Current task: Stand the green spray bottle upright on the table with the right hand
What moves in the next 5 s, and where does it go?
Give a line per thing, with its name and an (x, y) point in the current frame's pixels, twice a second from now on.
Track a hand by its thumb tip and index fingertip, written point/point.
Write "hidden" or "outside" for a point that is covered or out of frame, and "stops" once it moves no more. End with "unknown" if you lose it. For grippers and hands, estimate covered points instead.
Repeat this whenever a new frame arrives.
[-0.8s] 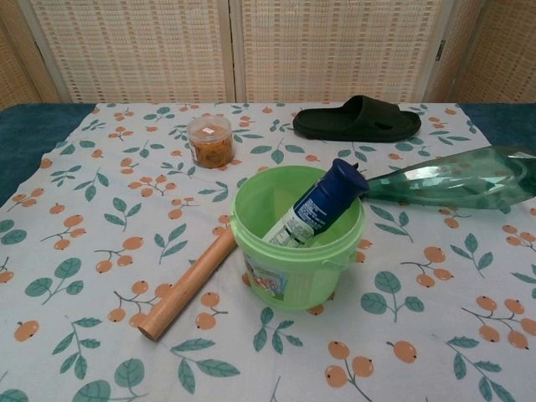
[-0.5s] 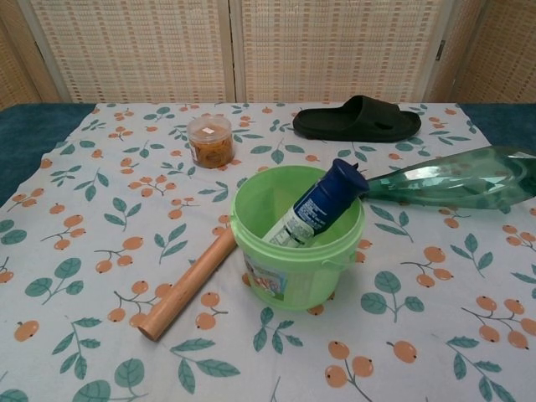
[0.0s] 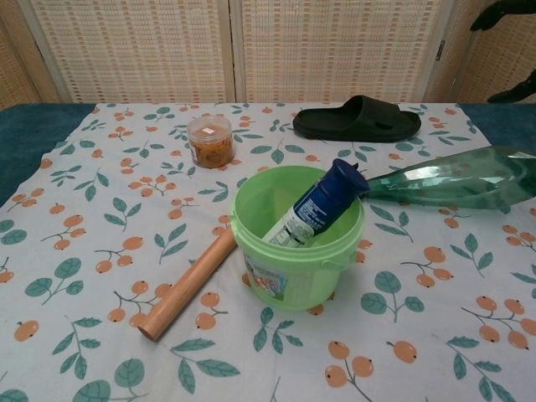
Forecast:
green spray bottle: (452, 179) (452, 179) (452, 179) (452, 180) (450, 180) (434, 165) (377, 99) (368, 69) (369, 111) (368, 123) (362, 124)
five-fingered robot hand: (489, 100)/(472, 29) (406, 144)/(388, 110) (388, 187)/(361, 150) (391, 195)/(372, 163) (391, 196)/(380, 167) (379, 178)/(378, 151) (344, 83)/(355, 59) (381, 14)/(402, 4) (368, 76)/(387, 39) (364, 94)/(380, 52) (358, 112)/(374, 62)

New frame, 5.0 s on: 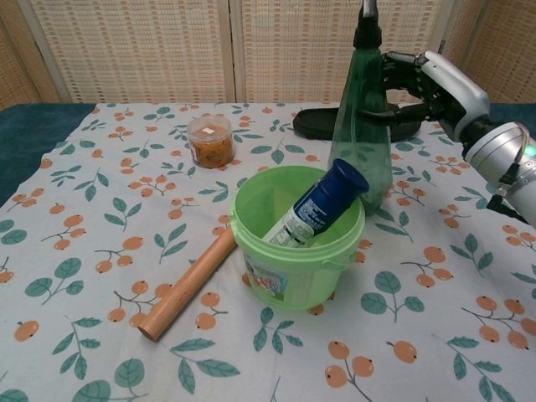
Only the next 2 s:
green spray bottle: (362, 124) (384, 124) (380, 124) (376, 124) (374, 124)
five-fingered robot hand: (358, 112)/(374, 62) (363, 115)/(371, 35) (381, 126)/(390, 46) (435, 110)/(447, 20) outside

